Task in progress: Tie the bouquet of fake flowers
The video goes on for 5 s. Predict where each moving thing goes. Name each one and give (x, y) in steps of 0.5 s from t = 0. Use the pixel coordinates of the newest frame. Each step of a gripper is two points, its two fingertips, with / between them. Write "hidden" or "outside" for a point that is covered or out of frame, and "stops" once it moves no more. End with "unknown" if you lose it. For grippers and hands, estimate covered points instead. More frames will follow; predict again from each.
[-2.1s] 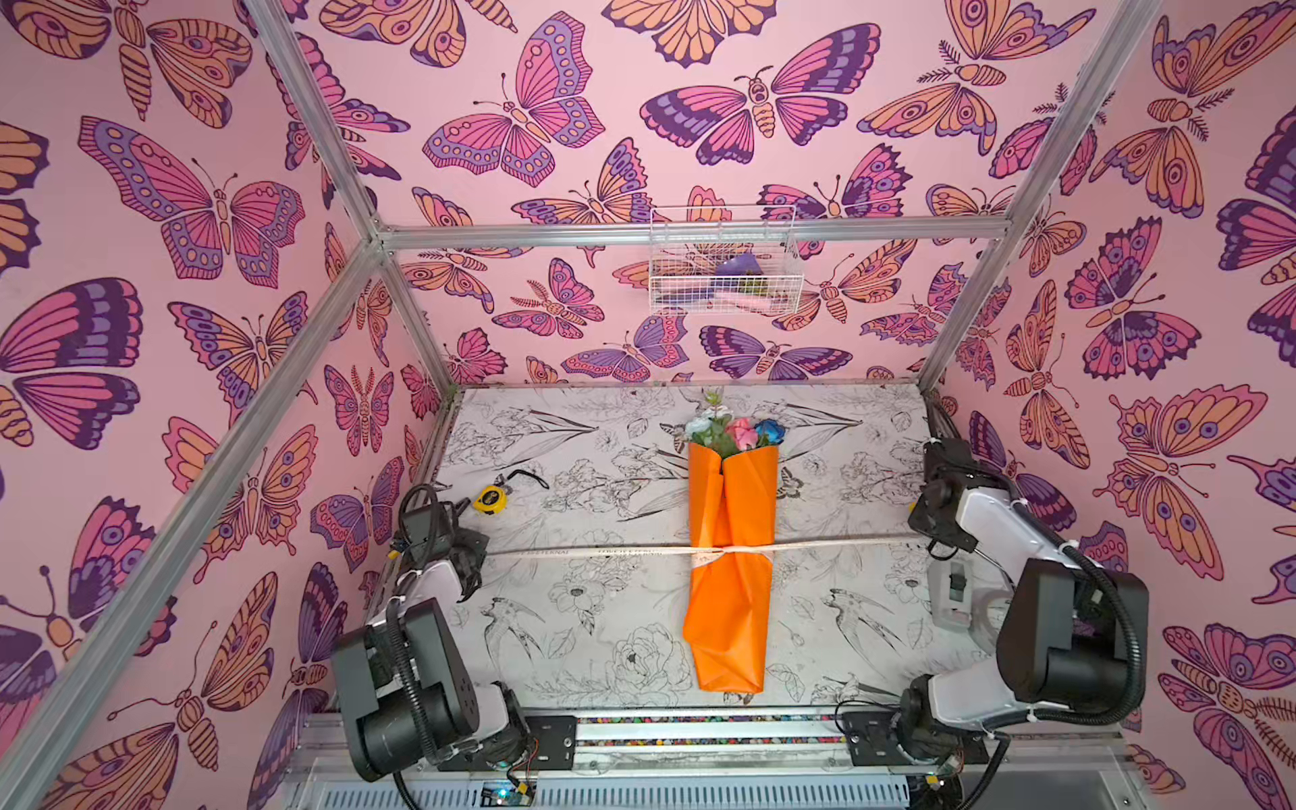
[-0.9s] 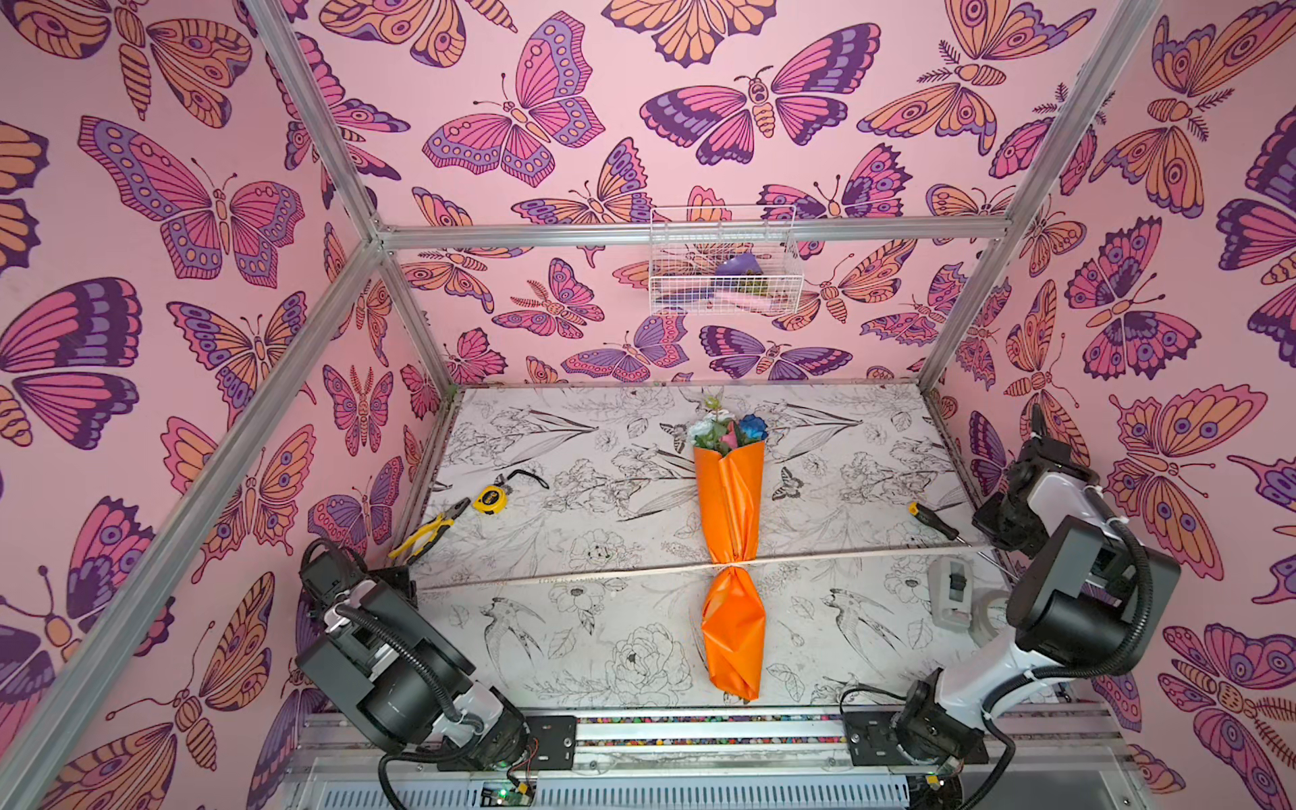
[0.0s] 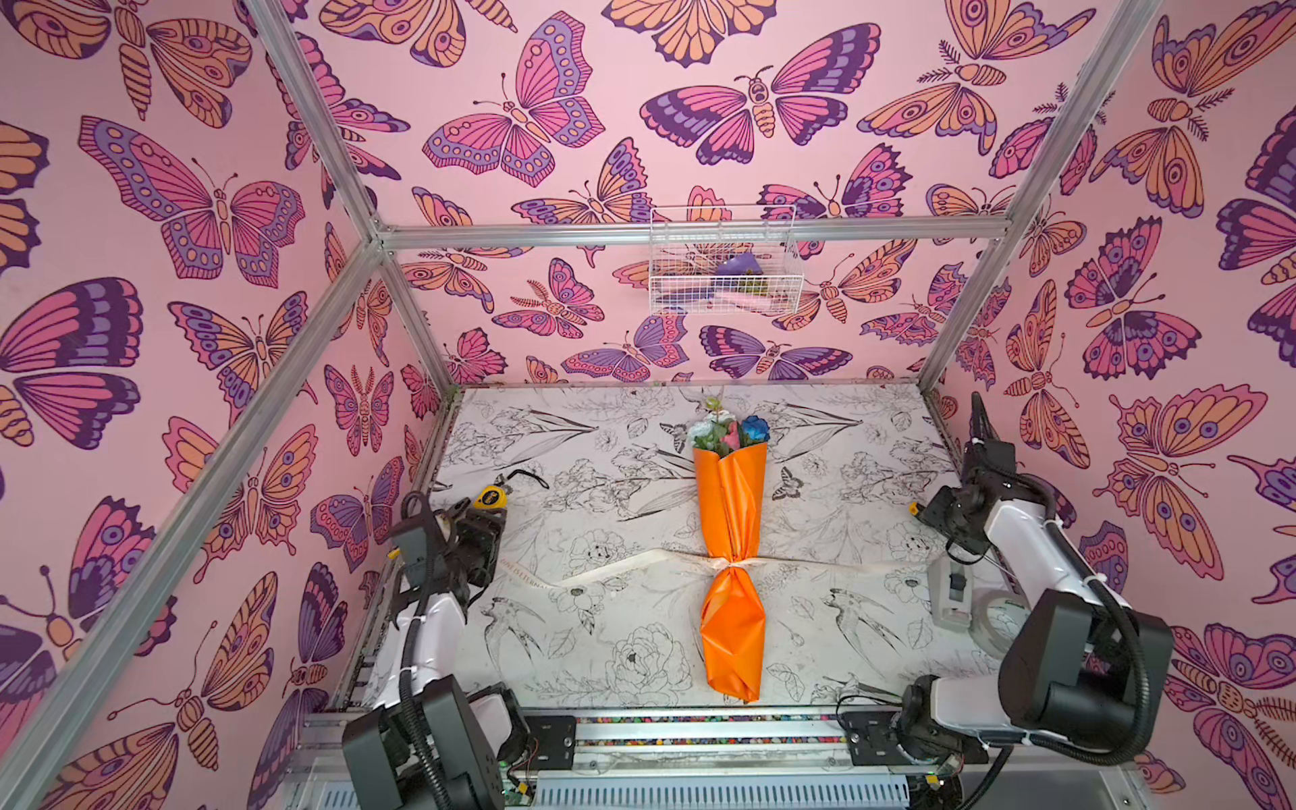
robot's left gripper: (497, 546)/(504, 511) (615, 502)/(644, 497) (654, 518)/(672, 551) (661, 532)/(671, 569) (670, 535)/(674, 568) (673, 547)/(674, 555) (673, 554)/(673, 555) (677, 548)/(677, 548) (698, 541)/(698, 541) stops
robot's right gripper: (933, 518)/(960, 536) (849, 521)/(875, 530) (822, 530)/(848, 538) (764, 567)/(772, 570) (744, 616)/(746, 616) (734, 630)/(736, 630) (724, 632)/(726, 632) (750, 583)/(770, 581) (845, 549)/(881, 562) (877, 561)/(917, 586) (864, 553)/(895, 573)

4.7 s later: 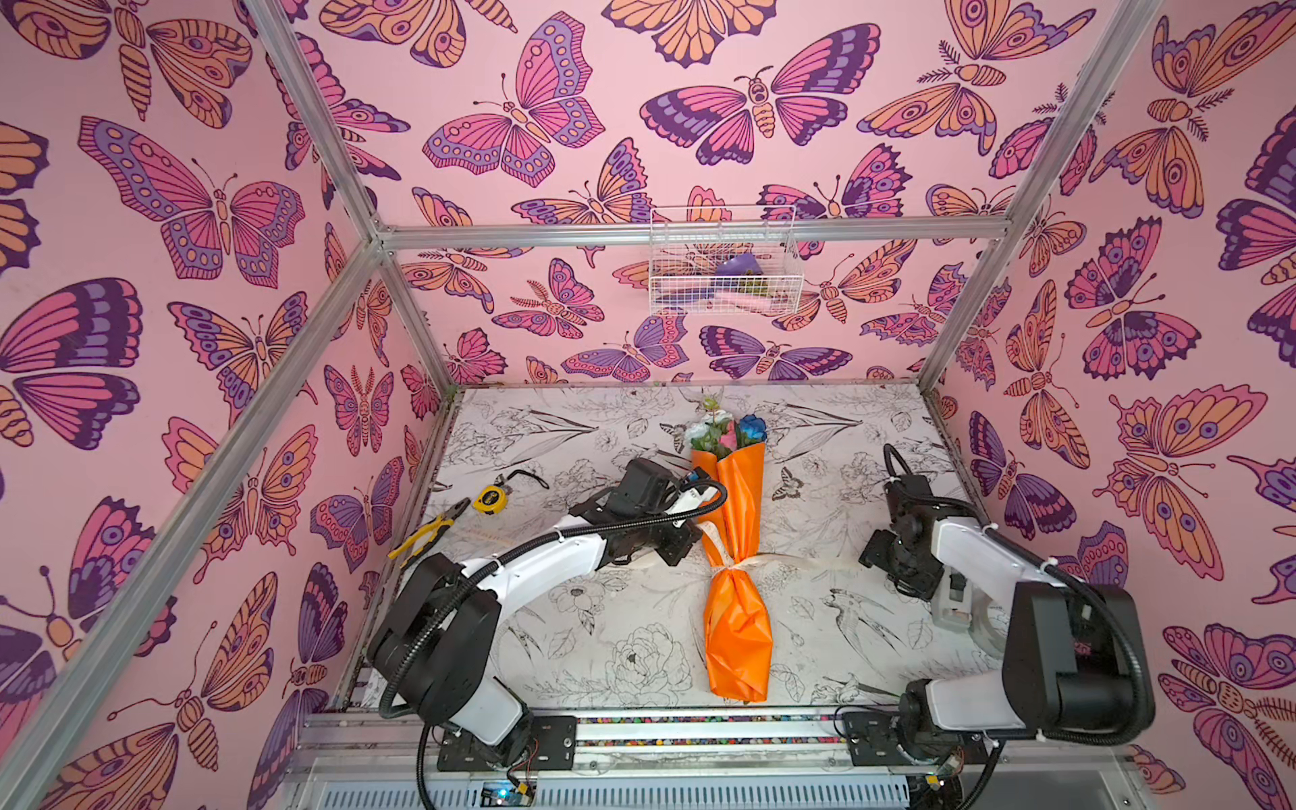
cream ribbon: (713, 557) (714, 557) (715, 557) (716, 557) (717, 557) (707, 552) (690, 553) (671, 557) (652, 560) (656, 564) (666, 567)
robot's left gripper: (701, 535)/(701, 535) (705, 537)/(705, 538) (707, 540)/(707, 540) (715, 544)/(715, 545) (726, 545)/(727, 546) (737, 561)/(737, 561) (746, 571)/(746, 571) (752, 588)/(752, 588) (752, 591)/(752, 592) (741, 564)/(741, 565) (718, 523)/(718, 523)
robot's right gripper: (871, 566)/(911, 589) (862, 550)/(895, 571) (857, 532)/(889, 556) (854, 531)/(881, 552) (859, 517)/(860, 517) (786, 422)/(787, 422) (657, 450)/(657, 449) (603, 539)/(608, 534) (615, 537)/(632, 521) (764, 459)/(793, 457) (743, 554)/(763, 539)

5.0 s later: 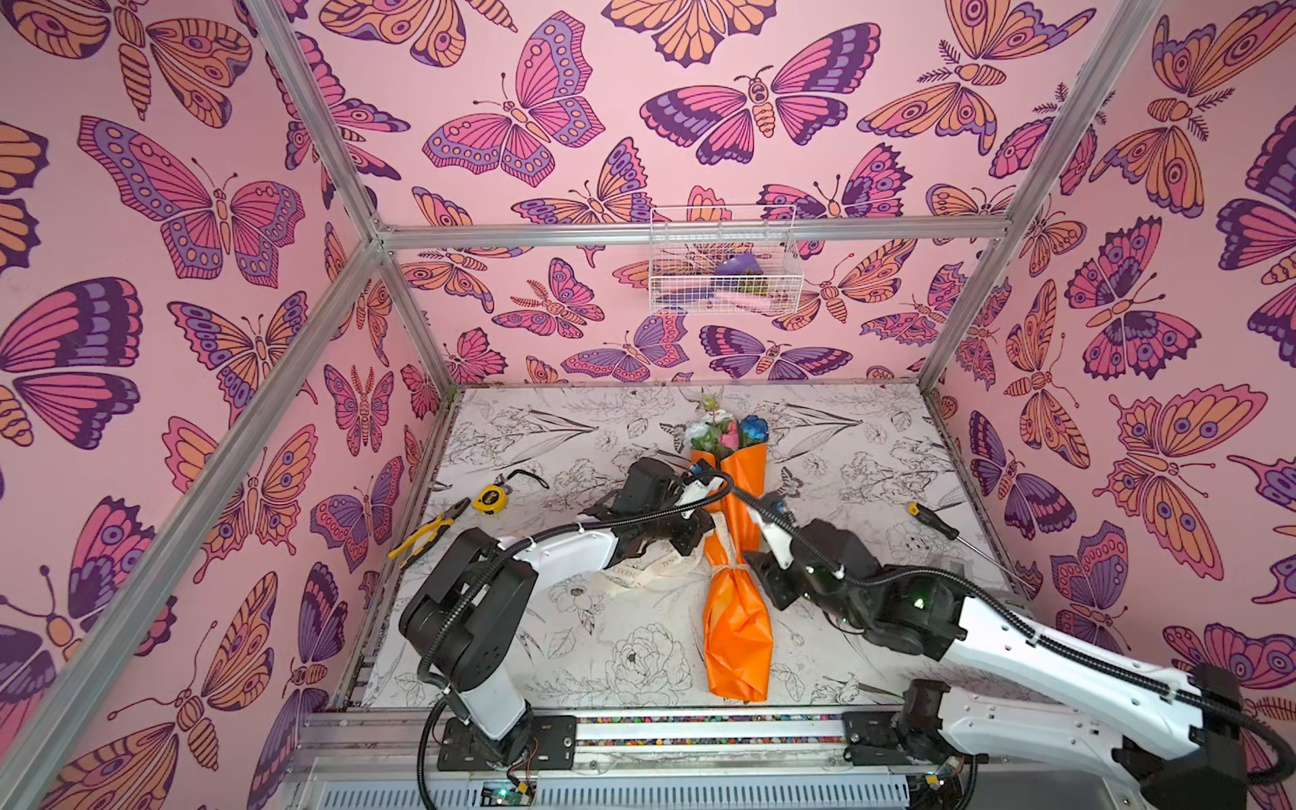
cream ribbon: (666, 567) (666, 565) (666, 565) (666, 562) (664, 556) (664, 555) (668, 559) (680, 557) (694, 555) (707, 553) (707, 563)
robot's left gripper: (718, 523)/(718, 523) (717, 517)/(718, 518) (720, 518)/(721, 518) (718, 516)/(718, 516) (709, 507)/(709, 508) (709, 510)/(709, 510) (717, 516)/(717, 517) (715, 518)/(715, 518) (710, 515)/(711, 515) (696, 530)/(696, 531) (698, 548)/(699, 548)
robot's right gripper: (743, 554)/(763, 539) (667, 620)/(678, 593) (627, 619)/(637, 585) (615, 604)/(624, 570) (617, 599)/(626, 569) (621, 592)/(621, 591) (638, 586)/(639, 586) (699, 580)/(699, 580) (752, 546)/(752, 545) (806, 541)/(807, 541) (832, 543)/(839, 544)

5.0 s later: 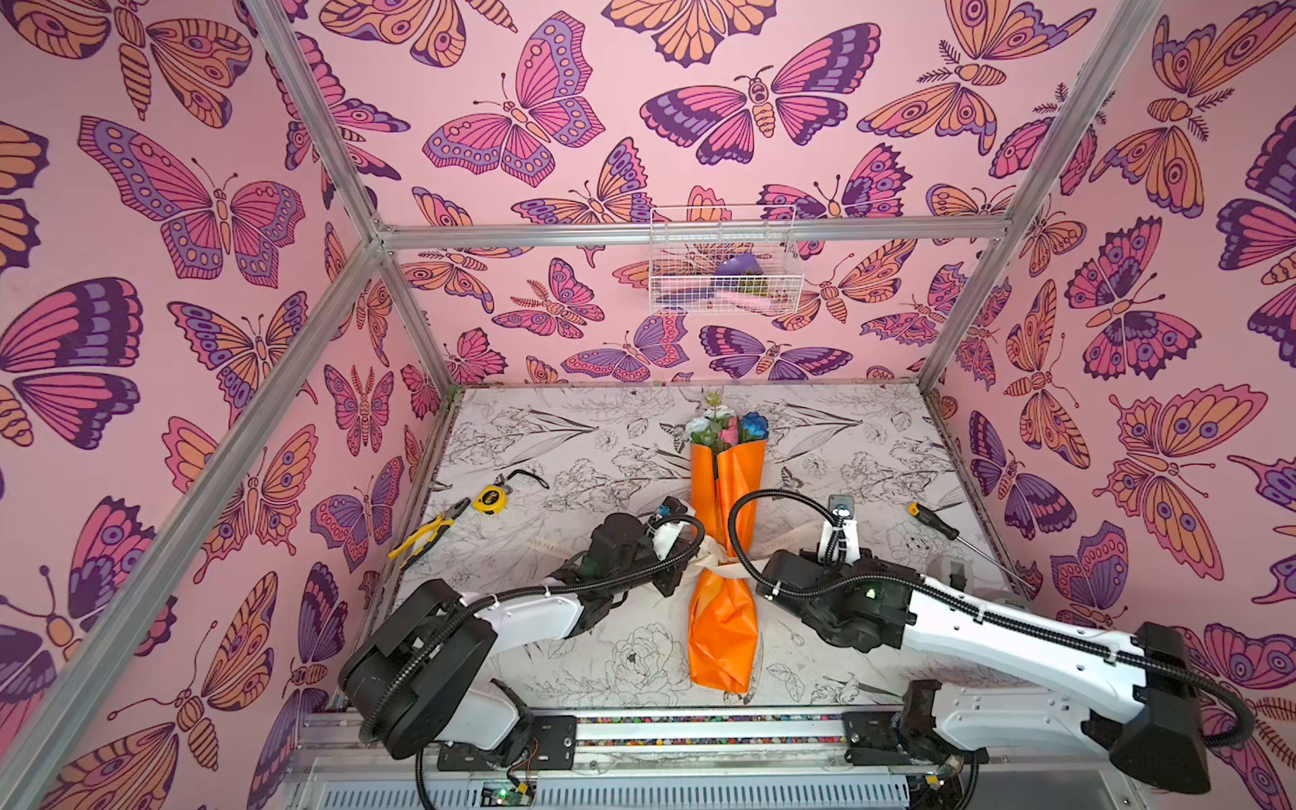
robot's left gripper: (698, 548)/(699, 548) (700, 564)/(701, 564) (695, 567)/(696, 568) (700, 561)/(700, 562) (700, 561)/(700, 562) (696, 560)/(696, 561) (686, 566)/(687, 567) (675, 576)/(693, 588) (656, 538)/(689, 559) (671, 524)/(700, 540) (697, 529)/(714, 540)
robot's right gripper: (832, 543)/(839, 544) (816, 561)/(835, 562) (728, 545)/(742, 538) (706, 550)/(719, 537) (698, 554)/(710, 538) (715, 537)/(715, 537) stops

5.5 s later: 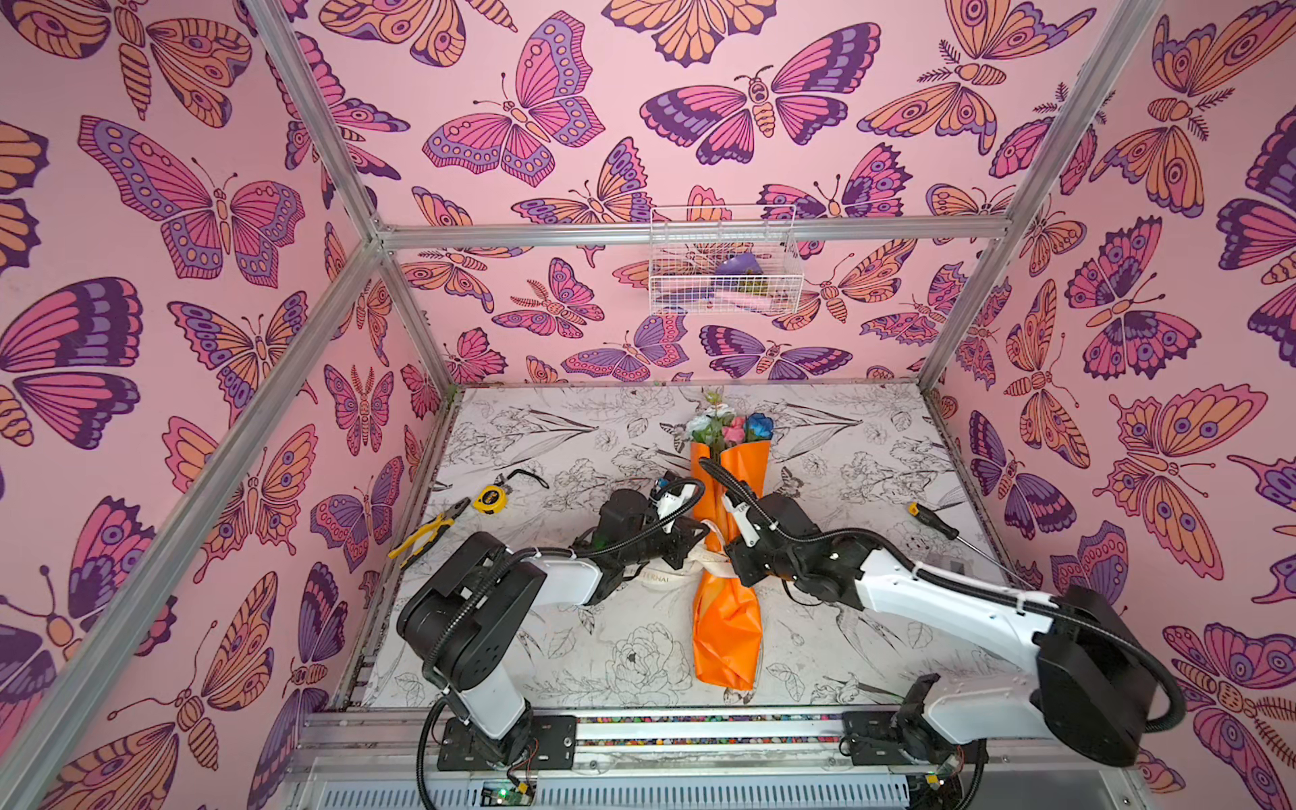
robot's right gripper: (725, 550)/(736, 544) (771, 595)/(798, 585) (756, 597)/(786, 584) (753, 581)/(772, 572) (757, 570)/(765, 566) (787, 542)/(821, 543) (772, 556)/(801, 558) (767, 585)/(795, 583) (781, 585)/(781, 585) (770, 555)/(771, 555) (771, 558)/(772, 558)

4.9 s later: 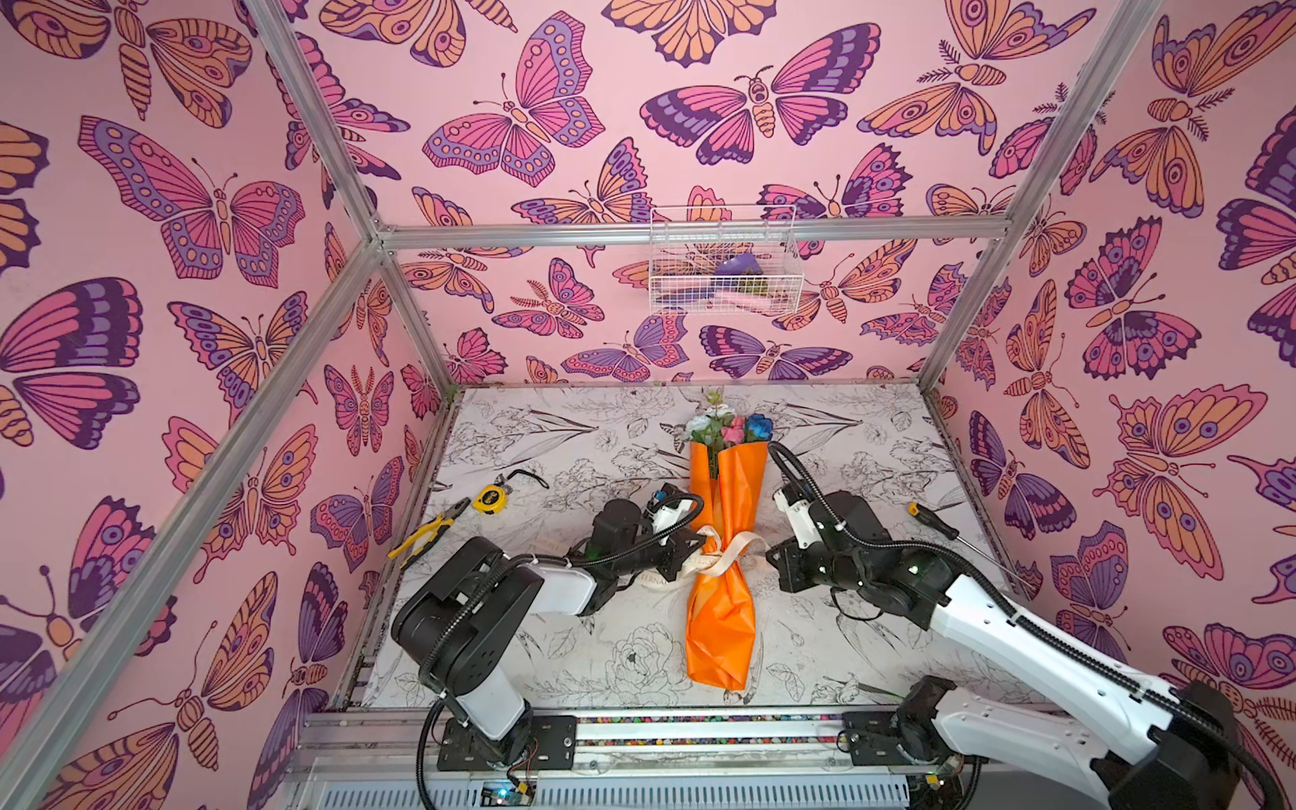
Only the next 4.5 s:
robot's right gripper: (767, 557)/(767, 556) (767, 559)/(772, 558) (728, 541)/(728, 541) (705, 567)/(706, 567) (716, 563)/(716, 563) (717, 556)/(723, 553) (746, 561)/(773, 555) (752, 572)/(777, 568) (750, 580)/(760, 578) (749, 565)/(749, 565)

